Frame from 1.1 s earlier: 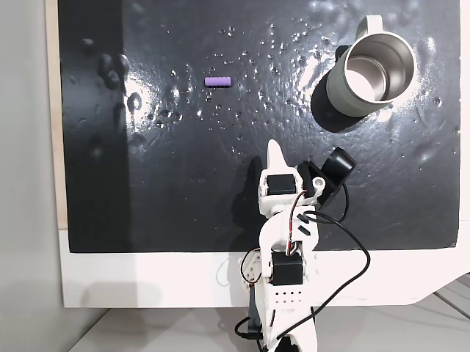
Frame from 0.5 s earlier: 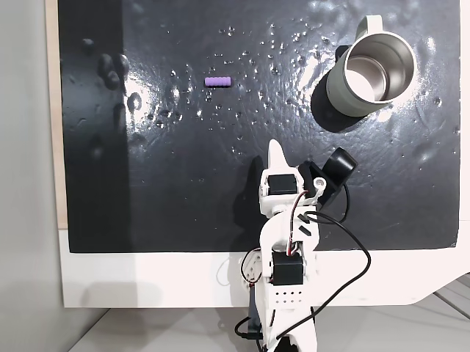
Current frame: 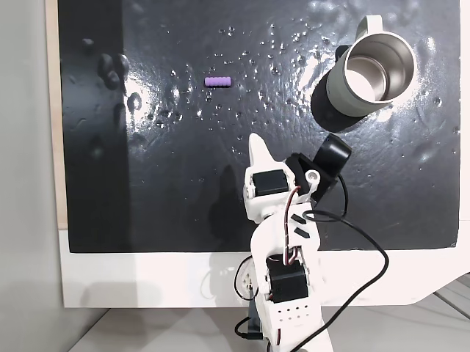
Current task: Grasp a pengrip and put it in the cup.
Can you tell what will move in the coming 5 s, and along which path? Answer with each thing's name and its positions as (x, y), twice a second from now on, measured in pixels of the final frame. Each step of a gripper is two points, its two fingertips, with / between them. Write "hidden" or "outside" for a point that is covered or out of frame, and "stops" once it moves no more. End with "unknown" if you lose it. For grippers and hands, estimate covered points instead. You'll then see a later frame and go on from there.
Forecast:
purple pen grip: (217, 81) (217, 81) hidden hidden hidden hidden hidden hidden hidden (380, 71) (392, 60)
gripper: (256, 136)/(256, 136) (229, 100)/(229, 100) (222, 94)/(232, 57) (221, 89)/(230, 57) (217, 94)/(224, 64) (220, 100)/(225, 75) (218, 95)/(218, 94) (213, 67)/(213, 65) (304, 83)/(304, 82) (393, 76)/(394, 74) (401, 66)/(416, 43)

